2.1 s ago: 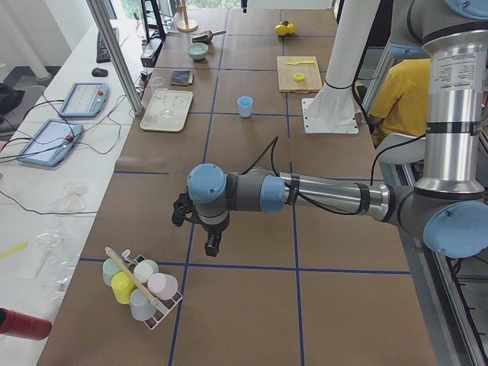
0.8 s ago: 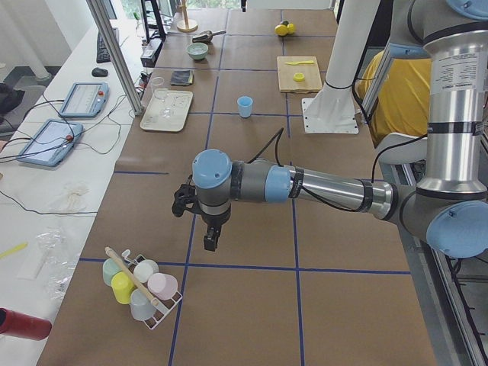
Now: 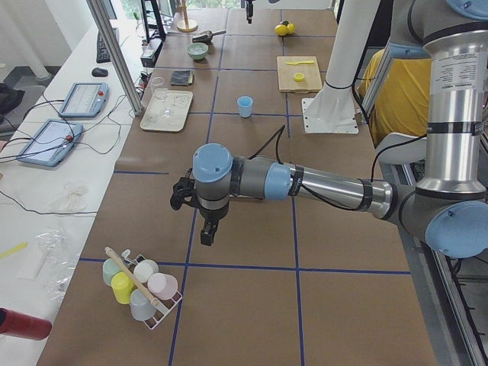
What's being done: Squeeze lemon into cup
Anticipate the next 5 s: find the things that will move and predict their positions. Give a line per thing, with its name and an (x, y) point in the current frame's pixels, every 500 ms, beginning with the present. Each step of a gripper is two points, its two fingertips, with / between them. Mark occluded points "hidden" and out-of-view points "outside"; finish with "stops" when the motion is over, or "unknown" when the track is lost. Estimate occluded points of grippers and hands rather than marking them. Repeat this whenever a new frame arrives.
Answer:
robot's left gripper: (209, 240)/(219, 215) (206, 237)/(217, 211) (206, 231)/(218, 206) (207, 231)/(218, 205) (207, 230)/(218, 205) (207, 231)/(218, 205) (208, 231)/(219, 206) (208, 230)/(219, 205) (209, 230)/(220, 205) stops
robot's right gripper: (251, 28)/(249, 25) (264, 51)/(264, 47) (288, 69)/(286, 64) (298, 76)/(294, 69) (299, 80)/(296, 72) (299, 83)/(296, 75) (298, 83)/(295, 76) (297, 81)/(295, 76) (296, 78)/(294, 73) (294, 75)/(293, 72) (292, 73)/(291, 70)

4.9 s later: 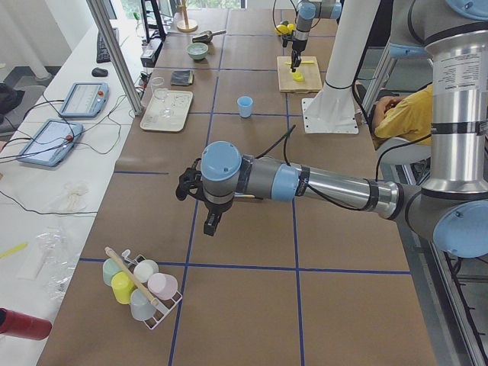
lemon slice: (295, 73) (288, 74) (278, 77) (258, 89) hidden hidden hidden hidden hidden hidden hidden
robot's left gripper: (212, 230)/(223, 204) (212, 230)/(223, 204) (213, 231)/(224, 205) (215, 232)/(225, 206) (219, 233)/(229, 207) (219, 232)/(229, 206) (219, 231)/(228, 205) (214, 219)/(223, 195) (219, 206)/(224, 186) (225, 204)/(227, 186) (228, 202)/(228, 187)
robot's right gripper: (292, 73)/(291, 70) (289, 71)/(289, 68) (275, 79)/(275, 76) (257, 89)/(257, 85) (242, 98)/(243, 95) (240, 101)/(241, 96) (242, 103)/(244, 95) (247, 92)/(249, 85) (248, 67)/(250, 60) (250, 59)/(251, 51) (250, 59)/(251, 51)

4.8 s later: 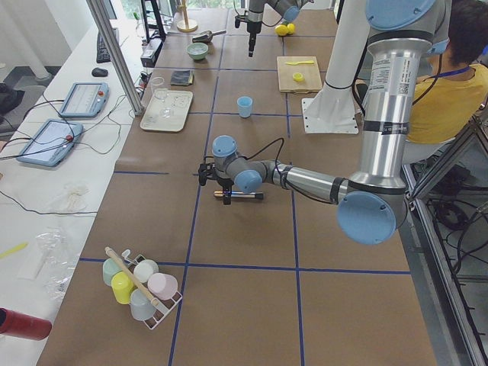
metal muddler with black tip: (239, 195) (239, 192) (239, 185) (239, 164) (240, 124) (240, 92) (239, 79) (240, 80) (239, 84) (239, 88) (238, 92)
robot's left gripper: (228, 203)/(228, 187) (228, 201)/(229, 188) (228, 195)/(228, 190) (228, 171)/(229, 166) (227, 129)/(228, 124) (228, 86)/(231, 81) (231, 75)/(234, 71) (229, 77)/(233, 73) (226, 78)/(229, 74) (230, 80)/(232, 76) (231, 87)/(234, 84)

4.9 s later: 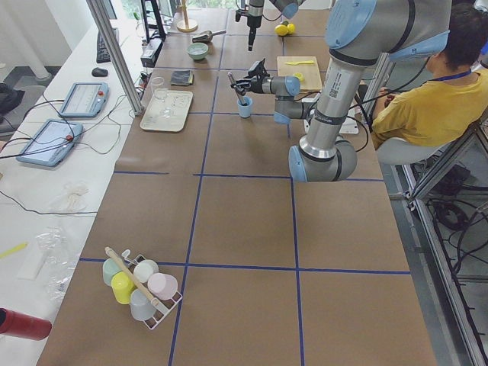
metal muddler with black tip: (238, 92) (239, 90) (239, 87) (240, 85) (237, 92) (234, 100) (234, 118) (237, 155) (240, 191) (240, 199) (240, 200)
robot's left gripper: (231, 86)/(234, 83) (232, 90)/(235, 86) (232, 90)/(235, 87) (234, 80)/(237, 77) (230, 61)/(234, 59) (226, 80)/(230, 78) (222, 124)/(225, 120) (226, 172)/(228, 167) (229, 199)/(229, 194) (229, 205)/(229, 200) (228, 205)/(229, 199)

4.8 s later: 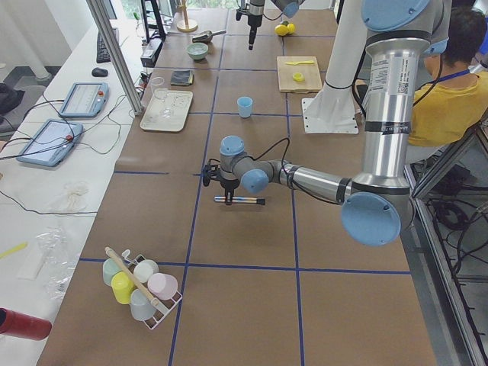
robot's left gripper: (229, 205)/(229, 200) (229, 205)/(229, 200) (229, 205)/(230, 200) (229, 206)/(230, 200) (228, 206)/(229, 198) (227, 203)/(230, 186) (213, 212)/(224, 193) (207, 250)/(221, 227) (214, 264)/(225, 238) (218, 258)/(225, 231) (220, 261)/(226, 234)
robot's right gripper: (250, 52)/(252, 45) (250, 52)/(252, 45) (250, 52)/(252, 45) (250, 52)/(252, 45) (250, 52)/(252, 45) (251, 51)/(252, 44) (249, 36)/(248, 29) (246, 16)/(244, 9) (249, 9)/(247, 4) stops

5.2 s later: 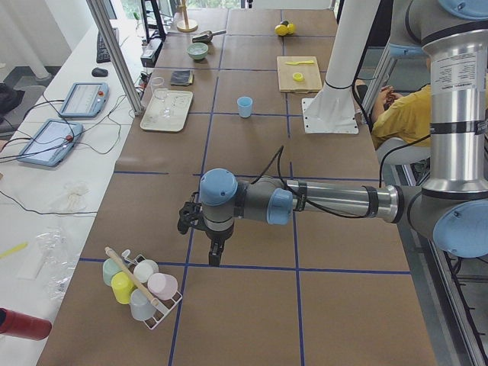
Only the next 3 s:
robot's left gripper: (216, 262)/(223, 235) (219, 256)/(224, 230) (226, 257)/(231, 230) (227, 257)/(232, 231) (225, 255)/(231, 229) stops

